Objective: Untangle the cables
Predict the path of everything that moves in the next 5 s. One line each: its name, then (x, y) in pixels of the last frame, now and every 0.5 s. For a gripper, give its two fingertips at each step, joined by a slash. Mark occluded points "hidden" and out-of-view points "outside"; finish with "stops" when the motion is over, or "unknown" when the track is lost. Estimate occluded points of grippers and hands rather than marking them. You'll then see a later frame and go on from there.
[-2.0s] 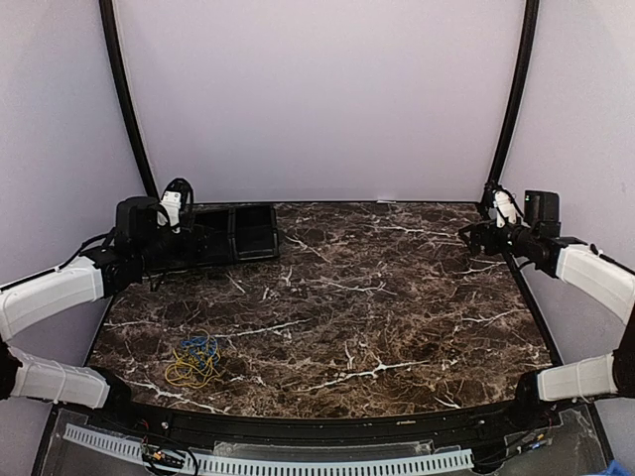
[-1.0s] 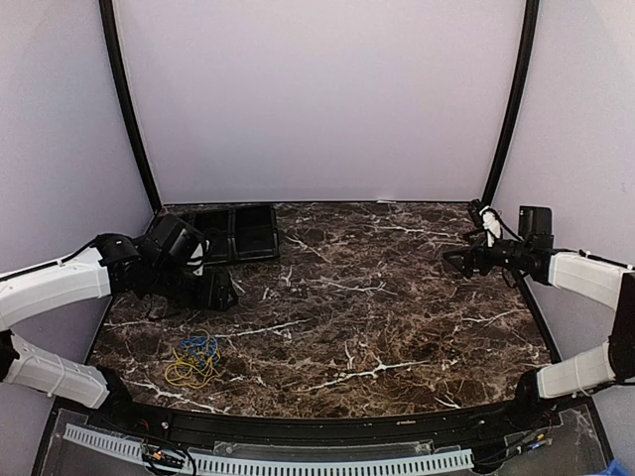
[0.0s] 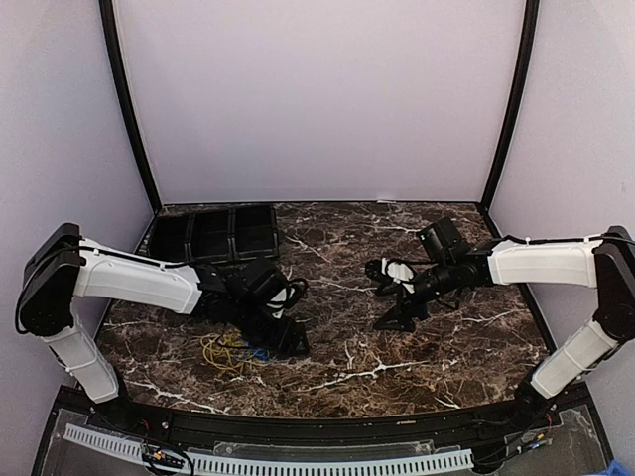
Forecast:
grey cable: (248, 348) (275, 343) (275, 343) (275, 343) (275, 343) (277, 334) (283, 315) (279, 325) (266, 315) (240, 280) (176, 121)
grey cable: (248, 350) (279, 345) (279, 345) (279, 345) (279, 345) (281, 338) (288, 321) (285, 335) (281, 336) (267, 335) (275, 334)
yellow cable: (228, 352) (258, 347) (257, 346) (257, 346) (257, 347) (259, 339) (267, 325) (264, 339) (262, 339) (249, 337) (255, 330)
thin yellow cable: (239, 354) (273, 348) (273, 348) (273, 348) (273, 348) (275, 341) (285, 326) (285, 339) (282, 339) (270, 340) (278, 338)
blue cable: (258, 350) (289, 346) (289, 345) (289, 345) (289, 345) (291, 339) (296, 322) (289, 336) (285, 337) (268, 337) (282, 341)
robot's left gripper: (283, 345)/(309, 351) (264, 307)/(296, 322) (248, 312)/(260, 314) (254, 323)/(266, 325) (264, 331)/(268, 332) (269, 314)/(270, 314) (266, 287)/(266, 287) (261, 292)/(262, 292) (242, 275)/(242, 275) (209, 220)/(210, 220) (146, 48)/(146, 48)
robot's right gripper: (375, 327)/(377, 294) (377, 328)/(378, 296) (376, 327)/(378, 296) (377, 327)/(379, 297) (378, 328)/(380, 298) (374, 321)/(378, 292) (312, 290)/(317, 259) (271, 308)/(278, 281) (263, 322)/(270, 307) (250, 313)/(251, 311) (269, 337)/(273, 330)

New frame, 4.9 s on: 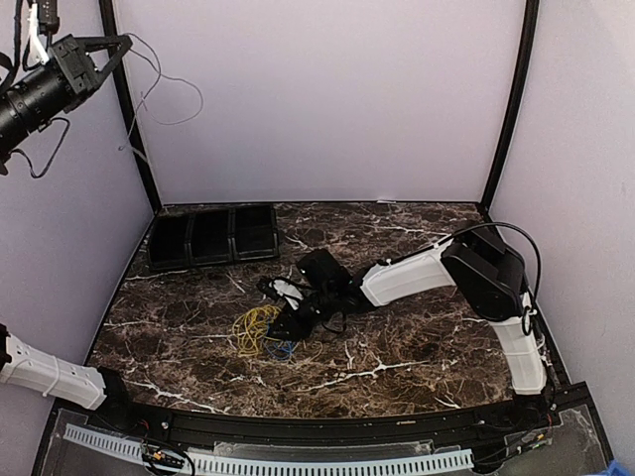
grey cable: (159, 99) (232, 194) (237, 222) (217, 234) (186, 231) (168, 215) (160, 210) (166, 225) (170, 237) (170, 245) (170, 246)
robot's left gripper: (138, 43)/(138, 42) (208, 142)/(209, 142) (224, 173)/(225, 173) (208, 190)/(209, 190) (172, 185)/(173, 185) (149, 179)/(150, 179) (144, 170)/(144, 170) (155, 185)/(156, 185) (173, 206)/(174, 206) (173, 225)/(173, 225) (176, 243)/(180, 241)
robot's right gripper: (268, 337)/(273, 330) (281, 332)/(286, 313) (334, 296)/(336, 272) (424, 255)/(432, 240) (429, 259)/(440, 244) (430, 259)/(440, 242) (430, 261)/(441, 245) stops

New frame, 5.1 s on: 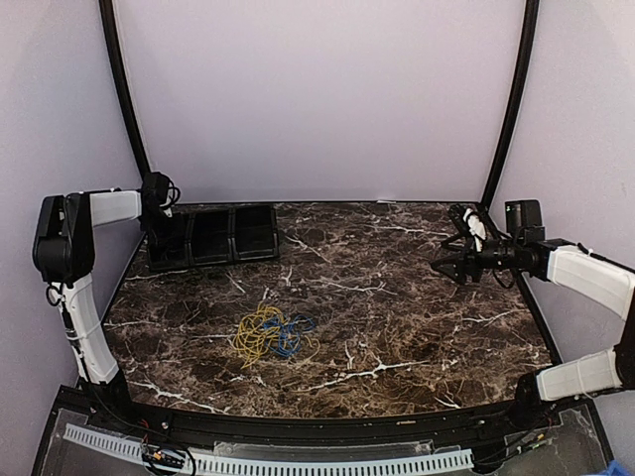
grey cable: (279, 333) (279, 333) (279, 333) (279, 333) (279, 333) (279, 333) (279, 333) (279, 333) (279, 332) (283, 324) (286, 313)
yellow cable: (258, 334) (258, 334) (258, 334) (258, 334) (258, 334) (258, 334) (258, 334) (258, 334) (259, 334) (267, 330) (274, 330)
thin yellow cable: (279, 340) (279, 340) (279, 340) (279, 340) (279, 340) (279, 340) (279, 340) (279, 340) (279, 340) (284, 340) (291, 342)
blue cable: (287, 335) (287, 335) (287, 335) (287, 335) (287, 335) (287, 335) (287, 335) (287, 335) (287, 335) (294, 336) (302, 338)
robot's left gripper: (173, 242)/(181, 239) (154, 218)/(168, 213) (241, 230)/(254, 233) (229, 284)/(244, 289) (220, 305)/(233, 312) (222, 307)/(235, 319) (232, 304)/(241, 315) (245, 299)/(251, 308) (254, 306)/(254, 307) (275, 283)/(276, 283) (263, 281)/(264, 281)
robot's right gripper: (432, 265)/(443, 245) (432, 267)/(442, 247) (426, 271)/(436, 252) (407, 285)/(414, 265) (406, 288)/(413, 269) (406, 290)/(413, 271) (406, 291)/(413, 271) (406, 291)/(413, 271) (405, 292)/(412, 272) (351, 273)/(353, 245) (279, 313)/(280, 292)

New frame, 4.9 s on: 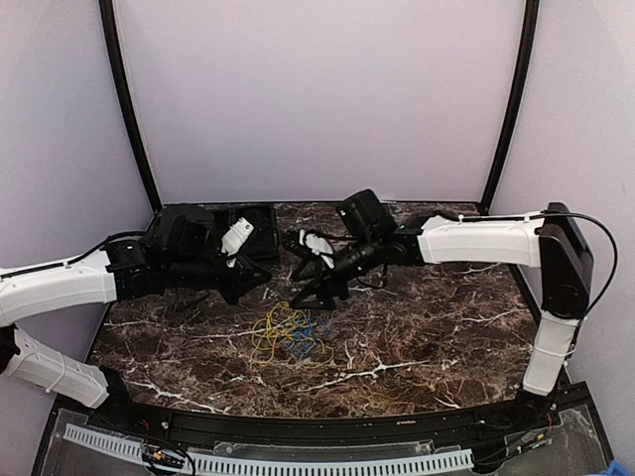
grey cable: (289, 317) (278, 302) (236, 204) (200, 179) (203, 187) (199, 199) (188, 203) (172, 194) (167, 205) (171, 224) (172, 234)
yellow cable: (276, 328) (270, 336) (263, 348) (265, 345) (269, 341) stops
thin yellow cable: (292, 341) (291, 345) (287, 357) (288, 355) stops
blue cable: (303, 337) (302, 340) (291, 351) (293, 352) (296, 349) stops
robot's left gripper: (269, 276)/(270, 277) (249, 269)/(249, 269) (191, 146)/(192, 146) (150, 91)/(150, 91) (158, 118)/(158, 118) (163, 135)/(164, 135) (161, 140)/(162, 140) (140, 128)/(141, 127) (136, 141)/(137, 141) (146, 174)/(146, 174) (155, 206)/(156, 206)
robot's right gripper: (292, 306)/(294, 279) (263, 320)/(264, 312) (265, 334)/(266, 331) (268, 341)/(271, 335) (277, 309)/(273, 286) (379, 290)/(382, 273) (434, 257)/(447, 241) (440, 258)/(454, 244) (440, 262)/(454, 246) stops

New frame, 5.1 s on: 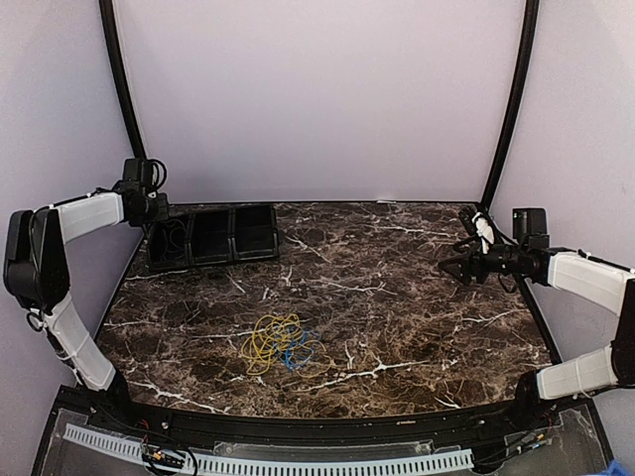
yellow cable: (270, 340) (270, 340) (270, 340) (270, 340) (270, 340) (270, 340) (270, 340) (271, 338) (281, 296) (270, 286) (229, 193)
thin yellow cable: (289, 352) (289, 352) (289, 352) (289, 352) (289, 352) (289, 352) (289, 352) (289, 351) (291, 321) (283, 329) (278, 329)
blue cable: (297, 348) (297, 348) (297, 348) (297, 348) (297, 348) (297, 348) (297, 348) (297, 348) (303, 327) (295, 335) (281, 346)
robot's left gripper: (155, 212)/(156, 212) (163, 224)/(163, 224) (167, 230)/(168, 230) (148, 213)/(163, 209) (193, 200)/(209, 199) (250, 286)/(261, 288) (265, 315)/(275, 318) (274, 312)/(274, 312) (279, 256)/(279, 256) (272, 237)/(272, 237) (180, 48)/(180, 48)
robot's right gripper: (440, 265)/(454, 248) (440, 267)/(453, 250) (439, 268)/(453, 251) (439, 268)/(453, 252) (440, 269)/(452, 252) (391, 266)/(393, 242) (356, 296)/(353, 271) (345, 286)/(347, 261) (296, 285)/(298, 263) (271, 313)/(272, 307) (278, 331)/(280, 326)

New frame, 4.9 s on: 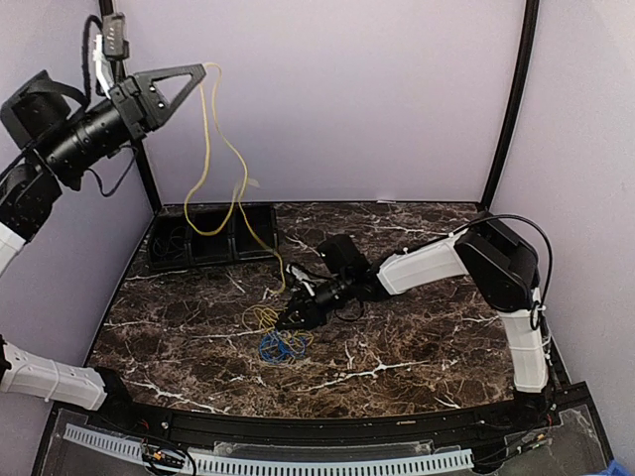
yellow cable: (227, 189) (238, 215) (255, 210) (235, 215) (217, 209) (210, 203) (202, 210) (207, 218) (209, 232) (210, 238) (210, 242)
robot's left gripper: (204, 70)/(204, 70) (198, 99)/(198, 99) (213, 139)/(214, 139) (215, 133)/(216, 133) (196, 124)/(197, 124) (192, 131)/(193, 131) (183, 136)/(184, 136) (186, 154)/(186, 154) (197, 185)/(197, 185) (216, 207)/(217, 207) (208, 220)/(209, 220)
robot's right gripper: (277, 328)/(278, 324) (288, 330)/(290, 315) (339, 309)/(341, 281) (425, 274)/(438, 253) (432, 278)/(444, 255) (430, 286)/(440, 262) (430, 287)/(440, 262) (430, 289)/(439, 264) (429, 293)/(438, 269) stops

